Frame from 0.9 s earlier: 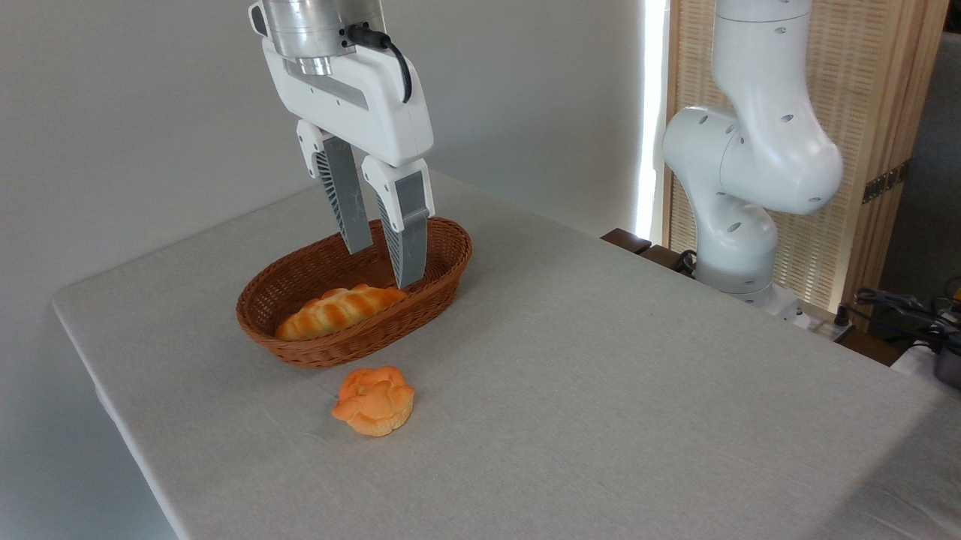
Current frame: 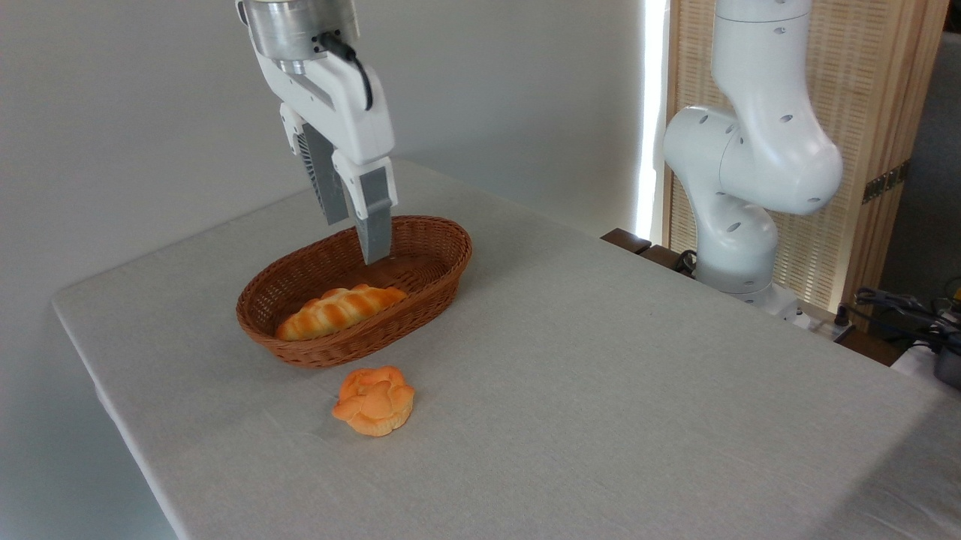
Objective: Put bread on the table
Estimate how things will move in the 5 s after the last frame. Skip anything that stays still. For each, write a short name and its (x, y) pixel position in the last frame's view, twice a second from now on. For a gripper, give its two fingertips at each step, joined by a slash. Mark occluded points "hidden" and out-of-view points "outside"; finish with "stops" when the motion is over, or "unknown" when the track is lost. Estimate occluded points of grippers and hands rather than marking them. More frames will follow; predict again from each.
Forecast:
long golden croissant bread: (341, 314) (341, 314) (341, 314) (341, 315) (340, 312) (334, 287) (379, 273) (469, 331) (509, 376) (508, 383) (508, 389)
robot gripper: (336, 222)/(375, 261) (309, 252)/(342, 288) (324, 294)/(356, 322) (327, 299)/(353, 326) (329, 299)/(350, 321) (324, 281)/(342, 301) (367, 269)/(385, 290) (457, 328)/(477, 349) (487, 361)/(513, 387) (470, 348)/(505, 381) (445, 329)/(487, 368)

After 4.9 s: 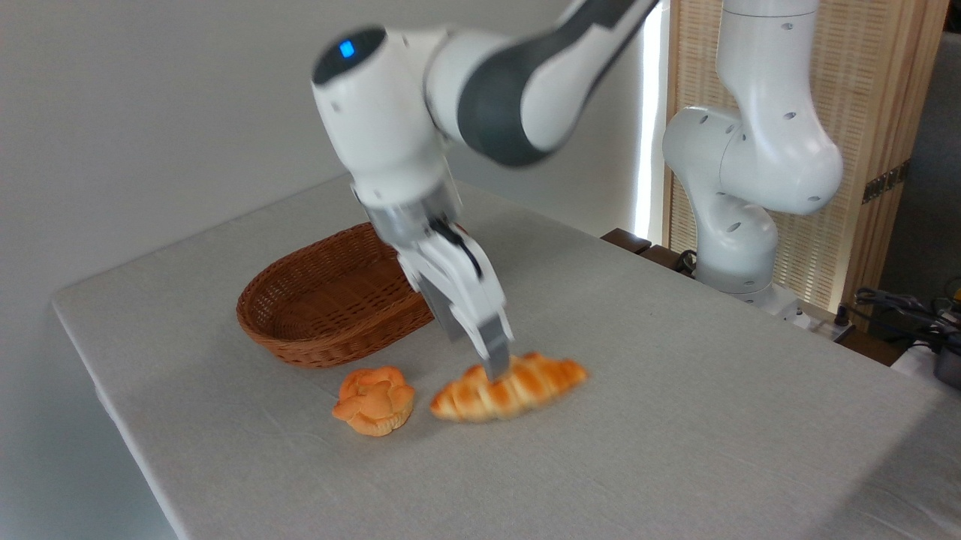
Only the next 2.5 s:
robot gripper: (456, 337)/(499, 376) (399, 294)/(440, 333) (361, 258)/(406, 298) (341, 242)/(388, 281) (345, 250)/(394, 285) (345, 252)/(396, 285)

